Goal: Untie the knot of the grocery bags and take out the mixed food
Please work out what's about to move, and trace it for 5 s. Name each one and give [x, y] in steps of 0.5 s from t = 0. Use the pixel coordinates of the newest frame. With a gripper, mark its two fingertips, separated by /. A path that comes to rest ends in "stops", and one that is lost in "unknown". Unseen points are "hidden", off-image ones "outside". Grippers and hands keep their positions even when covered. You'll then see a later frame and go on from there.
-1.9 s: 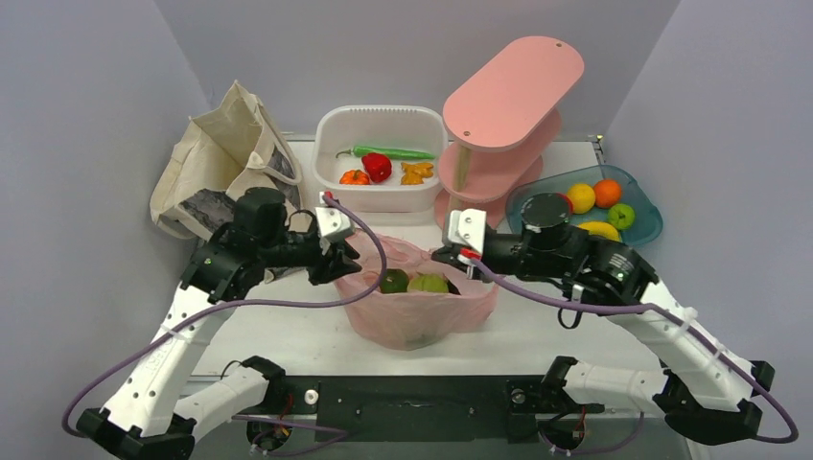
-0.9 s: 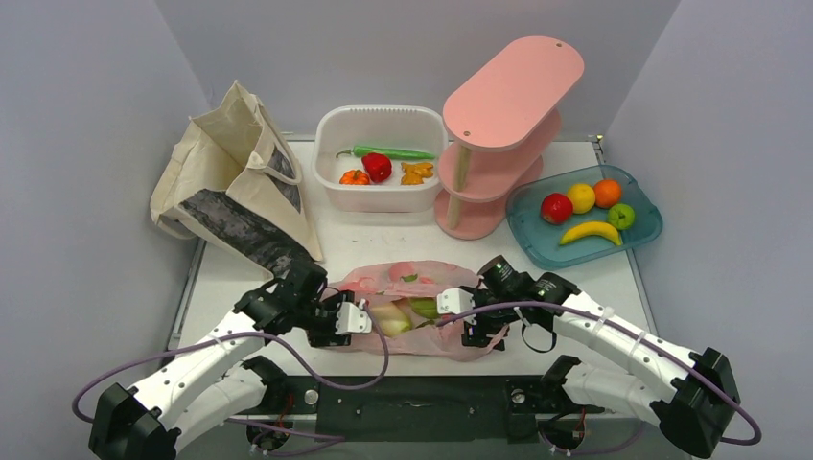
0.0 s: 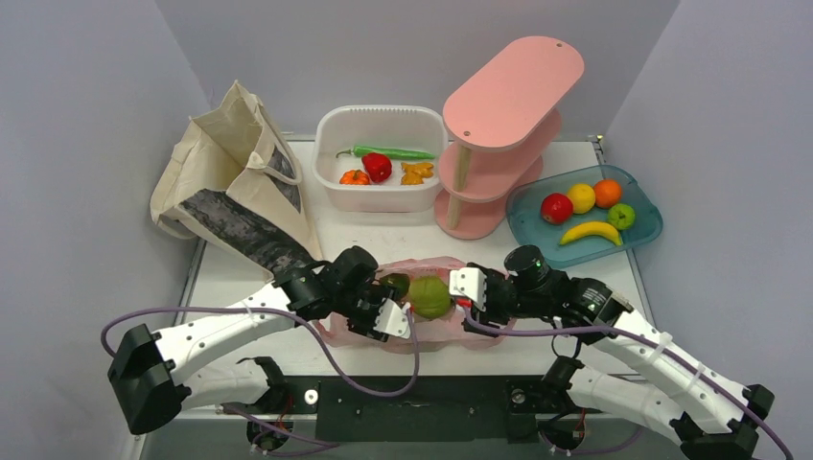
pink plastic bag: [417, 305] [425, 301] [431, 300] [428, 301] [429, 301] [434, 300] [431, 300] [427, 301] [426, 308] stops
white radish with green leaves: hidden hidden hidden hidden hidden hidden hidden [423, 268] [426, 188] [389, 102] [376, 130]
robot's left gripper: [391, 307]/[384, 328] [399, 300]/[388, 323] [396, 300]/[386, 326] [408, 292]/[402, 315] [404, 300]/[395, 325] [410, 293]/[404, 319] [406, 296]/[402, 322] [412, 265]/[415, 294] [450, 203]/[457, 235] [368, 99]/[388, 116] [364, 120]/[379, 137]
robot's right gripper: [462, 322]/[463, 291] [470, 302]/[480, 272] [474, 308]/[481, 279] [471, 317]/[476, 288] [473, 319]/[477, 293] [478, 329]/[481, 301] [480, 327]/[482, 306] [480, 330]/[481, 306] [464, 308]/[472, 276] [455, 276]/[469, 243] [457, 269]/[473, 236]

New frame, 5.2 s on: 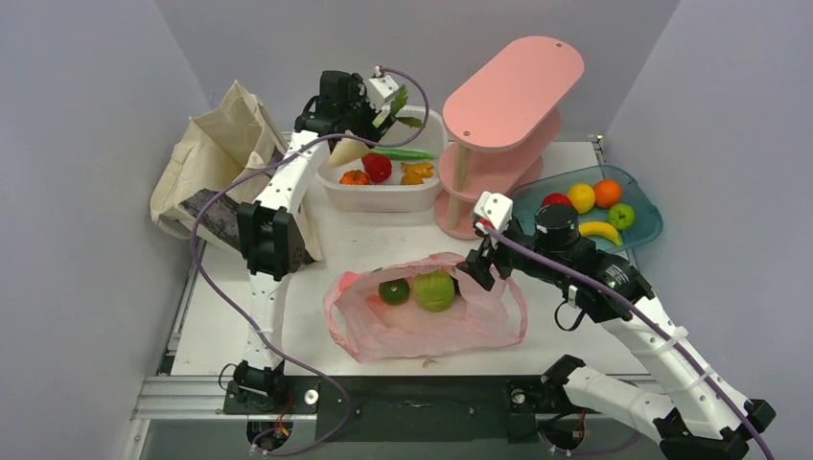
pink plastic bag: [426, 309] [426, 309] [426, 309] [422, 304] [414, 294] [414, 289] [412, 288] [410, 286] [407, 295] stops
white radish with green leaves: [368, 135] [378, 162] stops
green and yellow citrus fruit: [394, 291] [394, 291] [394, 291] [394, 291] hidden hidden hidden [399, 244] [408, 227] [419, 225] [473, 215]
robot's left gripper: [362, 107]/[385, 134] [355, 113]/[378, 136] [383, 260]/[371, 315] [411, 298]/[391, 334] [394, 271]/[376, 307] [403, 272]/[387, 306] [399, 274]/[387, 300] [405, 239]/[397, 269] [415, 204]/[413, 238] [432, 208]/[428, 242] [423, 201]/[419, 248]
robot's right gripper: [458, 263]/[475, 232] [463, 255]/[482, 225] [478, 298]/[492, 266] [466, 292]/[482, 264] [463, 287]/[479, 259] [464, 286]/[480, 258] [467, 287]/[483, 259] [474, 260]/[496, 231] [432, 234]/[451, 211] [412, 241]/[425, 216] [428, 222]/[440, 207]

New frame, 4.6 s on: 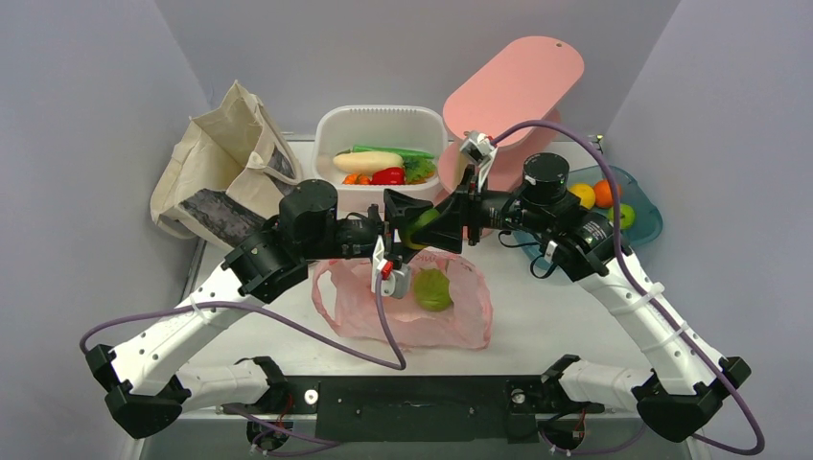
green and yellow citrus fruit: [422, 226] [492, 211] [535, 202] hidden [549, 235] [543, 241] [553, 249] stops
robot's left gripper: [432, 206]/[428, 241] [415, 198]/[412, 246] [400, 212]/[395, 260] [394, 222]/[391, 270] [388, 235]/[385, 281] [396, 271]/[386, 315] [403, 255]/[399, 304] [418, 282]/[401, 325] [431, 274]/[422, 314] [437, 269]/[427, 308] [431, 263]/[422, 300]
robot's right gripper: [414, 233]/[422, 219] [445, 218]/[459, 205] [554, 216]/[577, 217] [563, 223]/[587, 221] [545, 229]/[567, 225] [542, 227]/[577, 223] [544, 227]/[581, 221] [543, 231]/[581, 225] [545, 237]/[584, 231] [550, 243]/[588, 237] [546, 245]/[583, 238]

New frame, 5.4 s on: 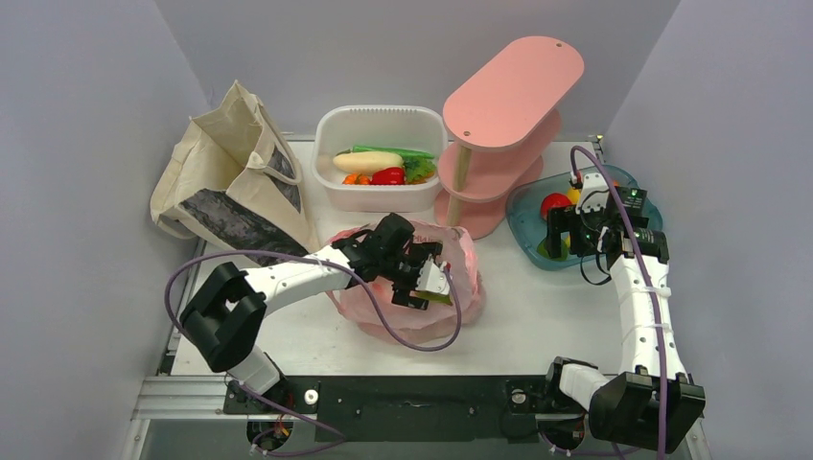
light green cabbage: [434, 287] [438, 283] [438, 284] [419, 272] [406, 261] [406, 187] [387, 147] [383, 141] [379, 159] [364, 165] [366, 166]
robot's left gripper: [435, 265]/[426, 301] [446, 265]/[435, 302] [443, 272]/[434, 301] [417, 268]/[406, 299] [402, 241]/[397, 278] [400, 168]/[411, 200] [366, 115]/[384, 131] [373, 132]/[395, 146] [377, 128]/[400, 144] [359, 179]/[374, 229] [413, 265]/[409, 309]
robot's right gripper: [546, 246]/[583, 239] [546, 247]/[583, 241] [547, 250]/[585, 243] [542, 245]/[578, 238] [529, 215]/[562, 203] [505, 220]/[538, 193] [509, 219]/[544, 196] [512, 224]/[549, 203] [510, 222]/[546, 203] [502, 262]/[533, 250] [498, 266]/[526, 259]

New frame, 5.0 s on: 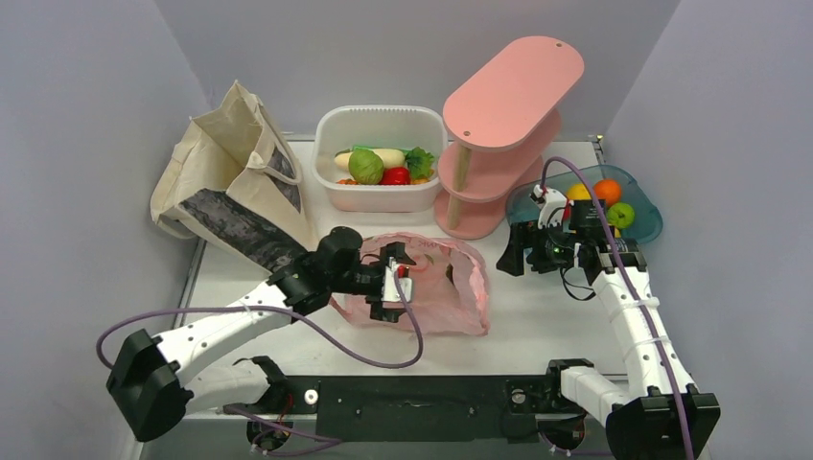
pink plastic bag: [408, 285] [414, 278] [429, 280] [429, 276] [429, 271] [433, 268] [440, 271] [448, 275] [424, 282] stops
dark purple mangosteen: [455, 273] [457, 271] [459, 269] [459, 269] [461, 268] [464, 267] hidden hidden hidden [423, 273] [413, 231]
robot's left gripper: [415, 264]/[412, 308] [441, 264]/[438, 302] [446, 255]/[445, 291] [450, 260]/[449, 295] [453, 250]/[455, 284] [459, 250]/[460, 284] [463, 254]/[462, 289] [474, 261]/[471, 291] [449, 271]/[445, 297] [432, 266]/[426, 297] [428, 208]/[428, 246]
robot's right gripper: [498, 265]/[526, 259] [504, 264]/[514, 263] [504, 278]/[512, 281] [499, 270]/[506, 273] [493, 267]/[501, 270] [489, 268]/[497, 271] [486, 273]/[494, 275] [473, 272]/[482, 273] [496, 261]/[504, 263] [495, 220]/[520, 220] [468, 215]/[490, 199]

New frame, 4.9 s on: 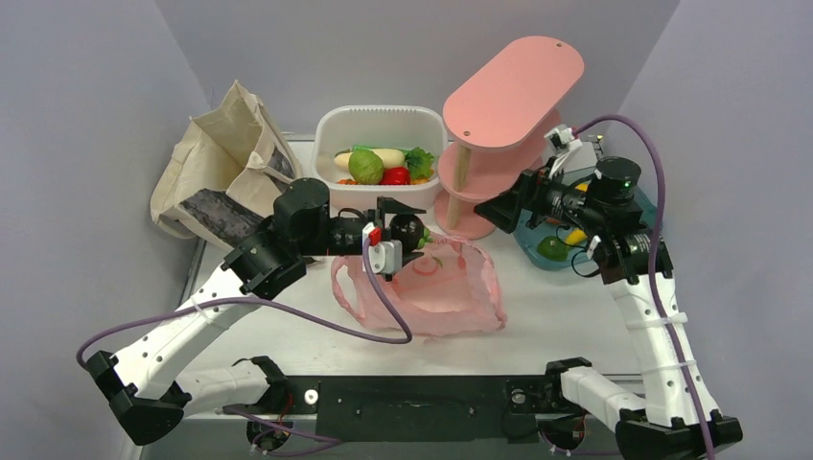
dark purple mangosteen: [409, 231] [435, 228] [438, 222] [488, 205] [585, 201] [582, 226] [578, 236] [578, 236] hidden hidden hidden
beige canvas tote bag: [234, 186] [234, 186] [234, 186] [234, 186] [234, 186] [234, 186] [234, 186] [236, 186] [240, 188] [244, 196] [250, 210]
robot's left gripper: [425, 213]/[425, 251] [456, 209]/[453, 248] [465, 207]/[461, 248] [431, 183]/[435, 236] [361, 171]/[382, 211] [338, 189]/[361, 218] [338, 205]/[361, 233] [232, 124]/[276, 138] [192, 164]/[233, 168] [253, 204]/[284, 215] [310, 232]/[334, 250]
robot's right gripper: [476, 207]/[499, 194] [441, 239]/[453, 212] [423, 230]/[429, 217] [479, 202]/[492, 194] [580, 204]/[603, 207] [573, 222]/[598, 221] [574, 208]/[613, 199] [497, 212]/[527, 185] [463, 227]/[486, 193] [455, 227]/[477, 194] [444, 223]/[465, 191]

